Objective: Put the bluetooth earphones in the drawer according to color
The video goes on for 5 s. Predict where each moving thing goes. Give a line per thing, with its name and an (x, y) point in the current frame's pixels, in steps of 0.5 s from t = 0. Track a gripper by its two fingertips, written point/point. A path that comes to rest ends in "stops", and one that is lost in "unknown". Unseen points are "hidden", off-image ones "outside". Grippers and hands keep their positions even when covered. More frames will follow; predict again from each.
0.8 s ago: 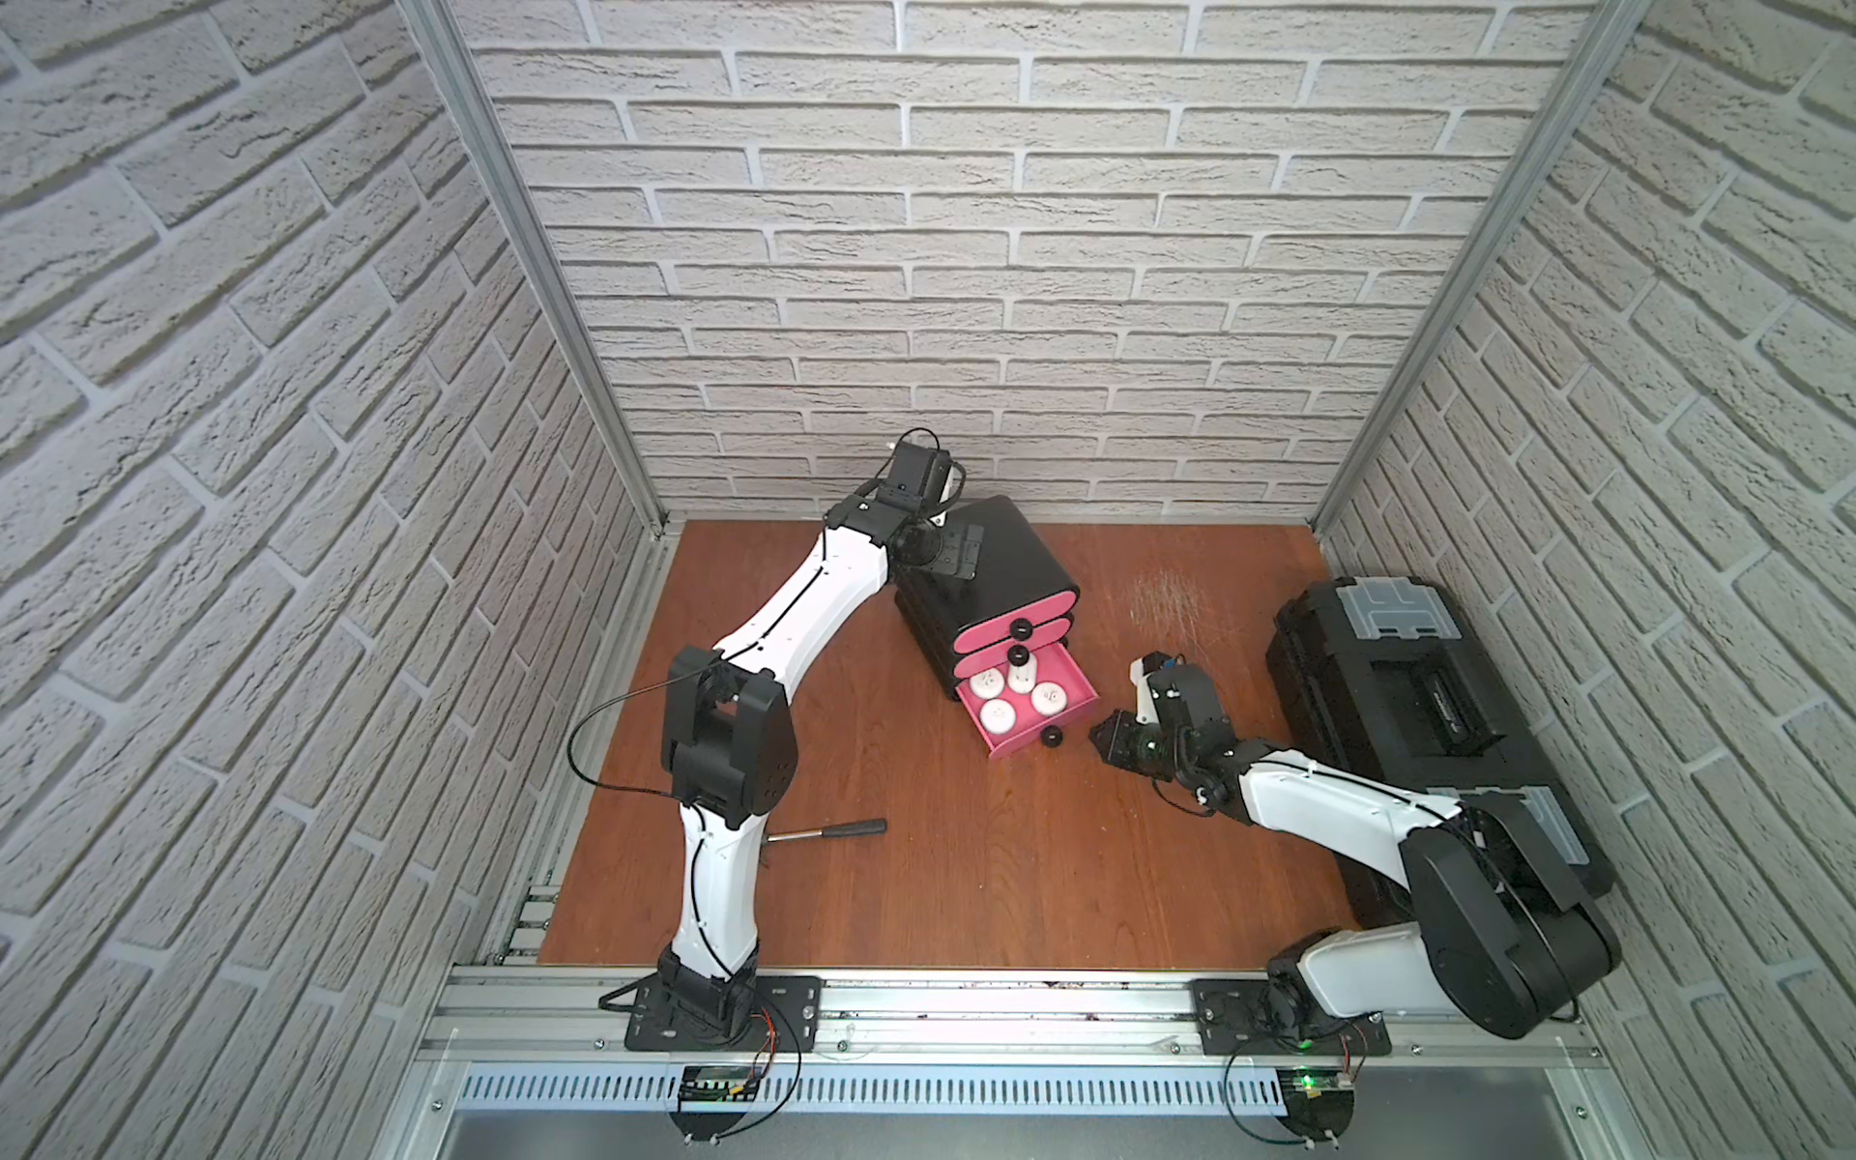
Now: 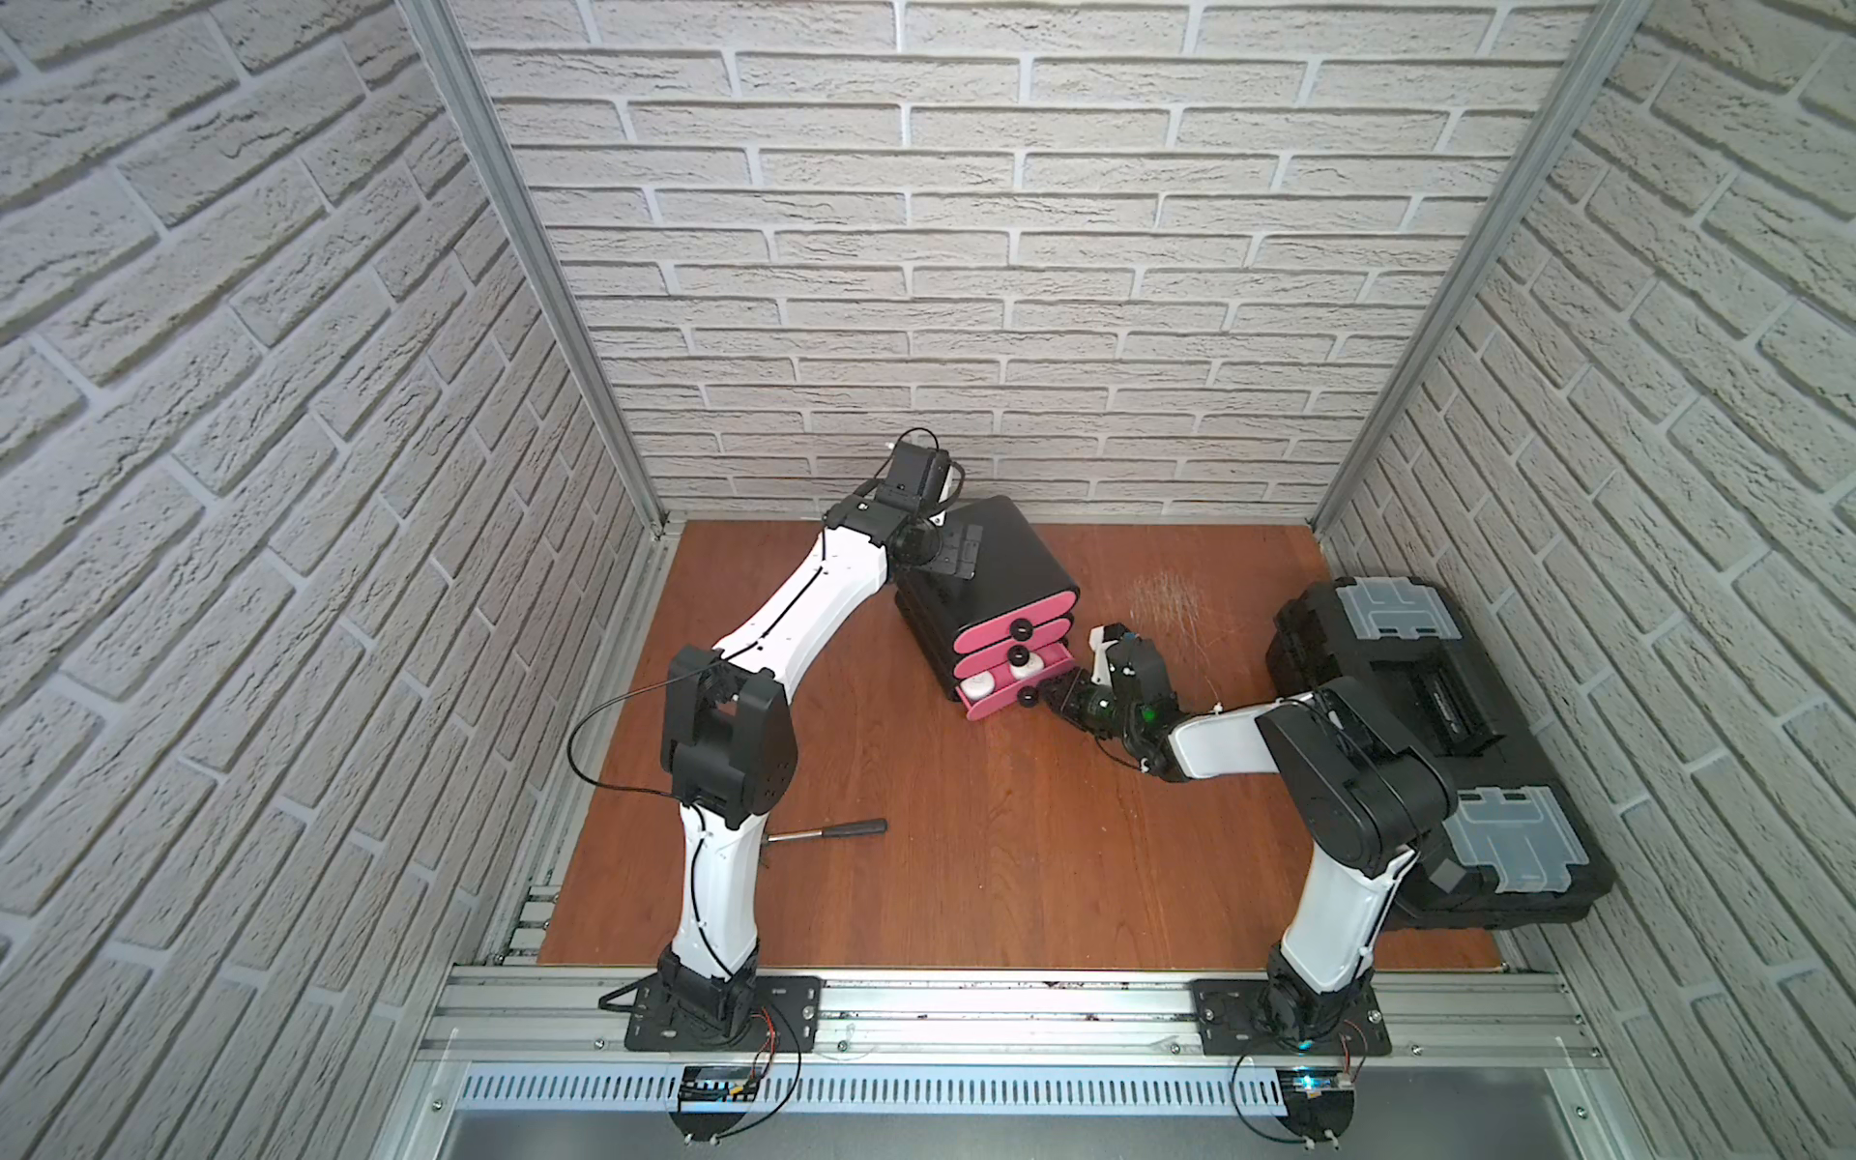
black cabinet with pink drawers: (986, 592) (986, 592) (986, 592) (986, 592) (986, 593) (980, 612) (995, 638) stops
robot's left gripper: (918, 546)/(981, 550) (920, 542)/(982, 545) (913, 565)/(977, 564) (866, 553)/(927, 535) (887, 579)/(940, 557) (917, 595)/(971, 576) (893, 637)/(953, 621) (766, 689)/(839, 670) (693, 741)/(767, 718) (675, 725)/(745, 703) (705, 692)/(773, 684)
robot's right gripper: (1038, 686)/(1044, 690) (1020, 664)/(1025, 669) (1053, 646)/(1061, 652) (1058, 553)/(1087, 565) (1029, 552)/(1058, 562) (1029, 609)/(1056, 616) (1084, 647)/(1138, 650) (1157, 694)/(1227, 684) (1191, 702)/(1265, 704) (1203, 685)/(1274, 693) (1175, 679)/(1243, 674)

